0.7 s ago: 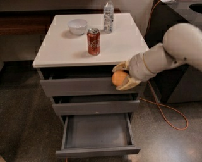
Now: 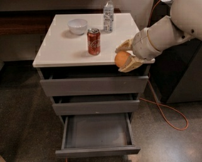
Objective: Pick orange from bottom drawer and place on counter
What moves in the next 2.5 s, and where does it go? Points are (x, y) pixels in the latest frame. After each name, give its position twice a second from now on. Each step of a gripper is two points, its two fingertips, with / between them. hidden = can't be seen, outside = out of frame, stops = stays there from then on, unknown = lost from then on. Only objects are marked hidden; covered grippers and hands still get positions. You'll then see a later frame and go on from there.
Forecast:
orange: (123, 59) (124, 59) (124, 56) (124, 49) (123, 46) (122, 45)
robot gripper: (116, 52)/(119, 70) (117, 52)/(119, 69) (118, 49)/(120, 65) (119, 42)/(120, 57) (118, 39)/(119, 54) (117, 39)/(119, 53)

